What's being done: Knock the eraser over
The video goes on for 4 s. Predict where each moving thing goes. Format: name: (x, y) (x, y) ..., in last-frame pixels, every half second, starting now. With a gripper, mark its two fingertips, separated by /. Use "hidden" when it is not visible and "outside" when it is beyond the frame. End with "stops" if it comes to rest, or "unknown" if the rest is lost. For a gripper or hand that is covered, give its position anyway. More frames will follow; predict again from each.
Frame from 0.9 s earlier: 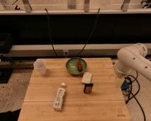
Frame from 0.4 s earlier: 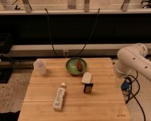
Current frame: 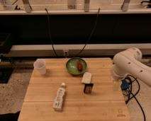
robot's right gripper: (114, 90)/(109, 74) (112, 93)/(107, 76) (110, 94)/(105, 77) (109, 95)/(104, 78) (107, 95)/(102, 79) (105, 94)/(101, 81) (101, 92)/(99, 84) (96, 89)/(96, 87) (91, 89)/(91, 88)

